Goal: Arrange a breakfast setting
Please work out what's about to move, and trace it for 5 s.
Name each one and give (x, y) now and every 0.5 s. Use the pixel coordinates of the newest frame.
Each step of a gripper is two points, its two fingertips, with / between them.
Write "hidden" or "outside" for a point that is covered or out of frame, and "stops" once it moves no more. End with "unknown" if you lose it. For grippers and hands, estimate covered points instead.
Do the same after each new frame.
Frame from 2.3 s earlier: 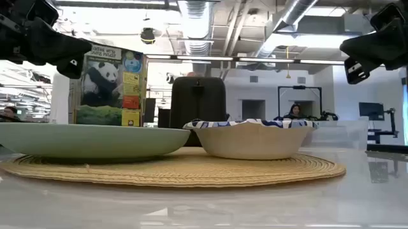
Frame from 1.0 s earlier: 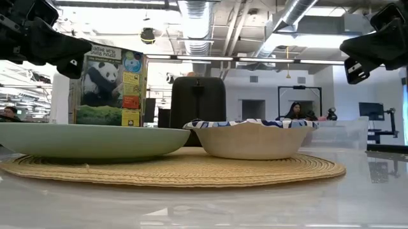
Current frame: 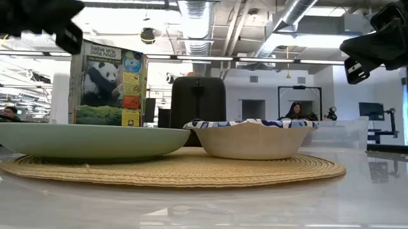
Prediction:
panda cereal box: (108, 94) (108, 94) (108, 94) (108, 94) (108, 94) (108, 94) (110, 94) (125, 95) (137, 96) (138, 89) (133, 75)
robot's left gripper: (82, 4)/(82, 4) (92, 1)/outside (79, 23)/(86, 15) (80, 25)/(89, 20) (72, 44)/(82, 42) (72, 51)/(82, 51) (78, 57)/(88, 61) (97, 63)/(103, 67) (112, 73)/(113, 75) (113, 68)/(113, 68) (105, 47)/(105, 47)

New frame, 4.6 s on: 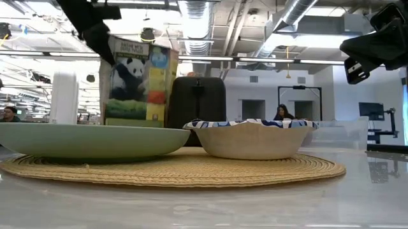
panda cereal box: (138, 87) (131, 72) (134, 52) (147, 33) (164, 23) (178, 21) (184, 11) (190, 1) (199, 1) (208, 0) (217, 0)
robot's left gripper: (112, 62)/(112, 62) (105, 44)/(105, 44) (103, 24)/(103, 24) (111, 5)/(111, 5) (128, 2)/(128, 2) (138, 0)/(138, 0) outside outside (142, 21)/(139, 12) (161, 28)/(160, 19) outside
robot's right gripper: (343, 48)/(340, 50) (343, 48)/(340, 50) (339, 27)/(336, 30) (324, 36)/(312, 56) (268, 13)/(265, 33) outside/(213, 17) (199, 22)/(200, 25) (212, 10)/(212, 10) outside outside outside

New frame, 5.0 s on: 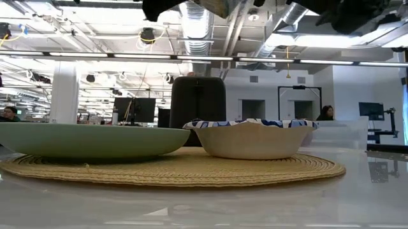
panda cereal box: (217, 0) (219, 0) (213, 0) (202, 0) (190, 0) (185, 0) (185, 0) (187, 0) (186, 0) (178, 4) (170, 14)
robot's left gripper: outside outside outside (140, 7)/outside (139, 20)/(134, 10) (140, 20)/(135, 11) (140, 19)/(135, 9) (141, 20)/(136, 11) (141, 18)/(136, 10) (122, 21)/(114, 12) (109, 15)/(97, 3)
robot's right gripper: outside outside outside outside outside outside outside outside outside outside (325, 0)/(313, 18)

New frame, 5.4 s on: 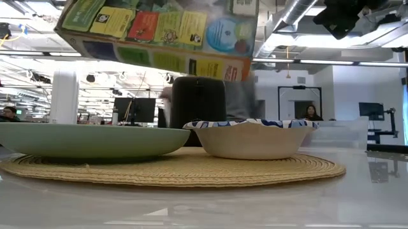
panda cereal box: (163, 22) (163, 32) (163, 42) (163, 47) (162, 49) (161, 50) (161, 51) (161, 41) (156, 25) (149, 9) (153, 2)
robot's left gripper: (111, 11)/outside (118, 22)/(108, 12) (117, 26)/(106, 17) (116, 29)/(106, 19) (113, 31)/(103, 21) (113, 30)/(102, 20) (116, 31)/(106, 22) (117, 31)/(107, 21) (107, 24)/(97, 13) (101, 28)/(91, 16) (105, 26)/(94, 14)
robot's right gripper: (326, 2)/(315, 20) (326, 2)/(315, 20) (327, 6)/(316, 23) (327, 6)/(316, 23) (327, 6)/(316, 23) (327, 6)/(316, 23) (326, 8)/(315, 24) (327, 9)/(316, 26) (327, 10)/(316, 26) (314, 1)/(304, 17) (288, 19)/(283, 32)

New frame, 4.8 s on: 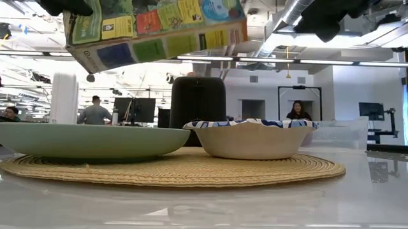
panda cereal box: (152, 3) (154, 1) (156, 0) (158, 0) (157, 0) (156, 0) (150, 10) (138, 33) (125, 57) (121, 76) (117, 94)
robot's left gripper: (102, 28)/(92, 16) (104, 29)/(94, 17) (121, 9)/outside (127, 1)/outside (127, 2)/outside (118, 24)/(106, 5) (106, 48)/(103, 36) (105, 50)/(95, 33) (105, 44)/(91, 27) stops
robot's right gripper: (302, 15)/(295, 29) (276, 26)/(272, 37) outside/(244, 15) outside outside outside outside outside (135, 35)/(138, 36) (129, 71)/(131, 72) (123, 68)/(133, 71)

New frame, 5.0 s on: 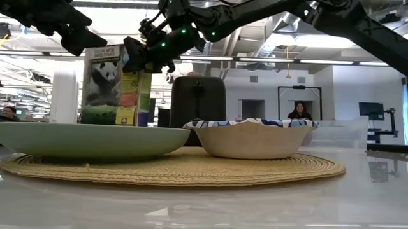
brown bagel: (193, 90) (193, 90) (193, 90) (193, 90) (193, 90) (193, 90) (193, 90) (197, 74) (201, 58) (208, 39) (225, 17)
robot's left gripper: (105, 44)/(91, 27) (105, 44)/(91, 27) (105, 44)/(91, 27) (105, 45)/(91, 28) (113, 52)/(106, 37) (116, 65)/(111, 53) (115, 67)/(110, 55) stops
robot's right gripper: (123, 68)/(133, 71) (123, 59)/(134, 62) (130, 37)/(141, 42) (134, 33)/(144, 37) (188, 44)/(199, 47) (184, 72)/(197, 75) (186, 76)/(198, 78) (188, 81)/(193, 81) (189, 59)/(193, 60) (204, 28)/(208, 29) outside

